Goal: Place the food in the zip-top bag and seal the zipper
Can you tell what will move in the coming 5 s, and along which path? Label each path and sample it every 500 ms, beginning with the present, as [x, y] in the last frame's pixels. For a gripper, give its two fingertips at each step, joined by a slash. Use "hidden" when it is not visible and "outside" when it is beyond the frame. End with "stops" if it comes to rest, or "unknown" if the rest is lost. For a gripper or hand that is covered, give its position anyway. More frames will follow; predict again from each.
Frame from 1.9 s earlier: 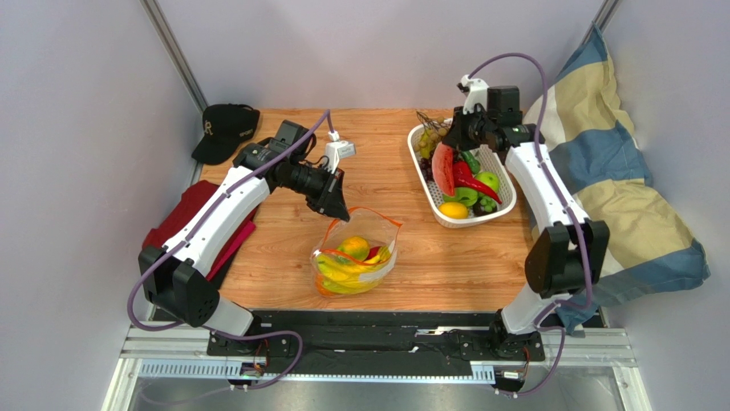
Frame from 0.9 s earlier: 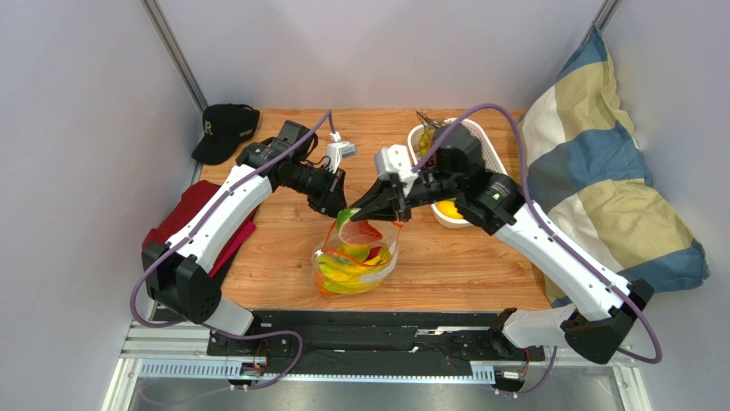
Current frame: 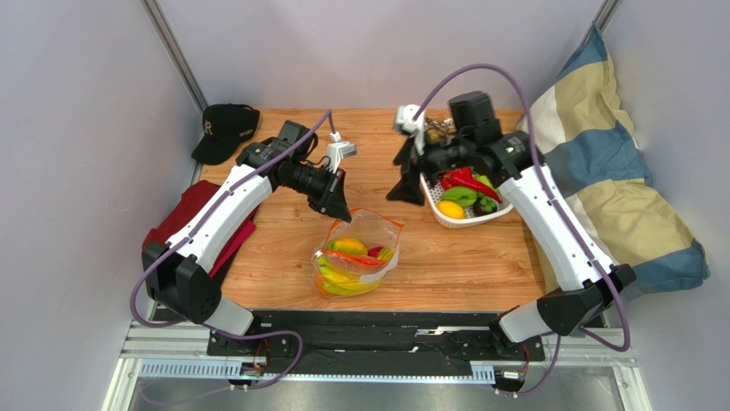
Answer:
red chili pepper: [478, 185] [478, 185] [479, 186] [476, 158] [390, 165] [362, 225] [373, 247] hidden [383, 252] [378, 246] [378, 244]
robot's left gripper: [351, 219]/[351, 219] [351, 219]/[351, 219] [351, 219]/[351, 219] [351, 219]/[351, 219] [351, 219]/[351, 219] [351, 219]/[351, 219] [351, 219]/[351, 219] [350, 218]/[350, 218] [340, 212]/[347, 216] [277, 201]/[290, 216] [291, 238]/[298, 260]
robot's right gripper: [387, 197]/[393, 165] [449, 184]/[464, 167] [461, 189]/[468, 177] [460, 162]/[465, 153] [386, 165]/[388, 151] [353, 236]/[350, 223] [365, 274]/[353, 236] [358, 281]/[350, 250] [340, 257]/[340, 257] [336, 247]/[336, 247] [333, 245]/[333, 245]

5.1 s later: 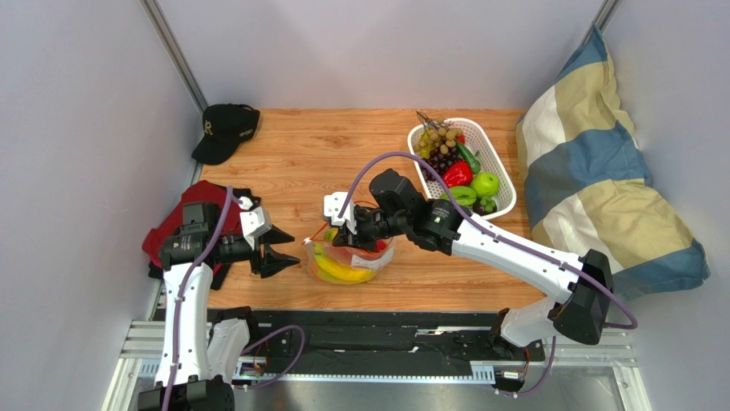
clear zip-top bag with orange zipper: [351, 249] [352, 245] [355, 243] [355, 243] [354, 244] [349, 247] [343, 247] [336, 242] [340, 234] [344, 231] [359, 260]
watermelon slice: [354, 251] [356, 247] [356, 246] [353, 247] [349, 246] [347, 247] [344, 244] [340, 240] [343, 234] [347, 231] [358, 262]
robot's left gripper: [295, 240]/[300, 261] [309, 234]/[313, 249] [314, 232]/[314, 232] [314, 229]/[314, 229] [313, 227]/[313, 227] [312, 228]/[312, 228] [310, 227]/[310, 227] [304, 220]/[304, 220] [301, 212]/[301, 212] [301, 208]/[301, 208] [310, 239]/[310, 239]
robot's right gripper: [333, 244]/[333, 244] [332, 240]/[332, 240] [333, 238]/[333, 228] [310, 233]/[309, 207] [308, 225]/[308, 224] [314, 222]/[314, 222] [324, 219]/[324, 219] [353, 216]/[353, 216] [394, 216]/[394, 215] [409, 214]/[409, 214] [422, 252]/[422, 252]

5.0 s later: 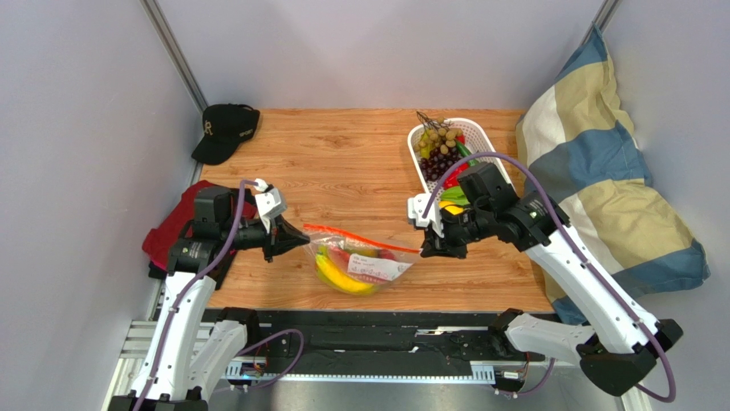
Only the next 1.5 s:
clear zip-top bag with orange zipper: [359, 260] [364, 262] [364, 245] [365, 240]
watermelon slice: [358, 263] [366, 250] [368, 225] [371, 217]
robot's left gripper: [310, 239]/[310, 239] [319, 234]/[319, 234] [319, 214]/[322, 216] [293, 167]/[316, 182]
robot's right gripper: [422, 252]/[422, 252] [418, 225]/[418, 225] [411, 199]/[411, 198] [408, 189]/[424, 163]

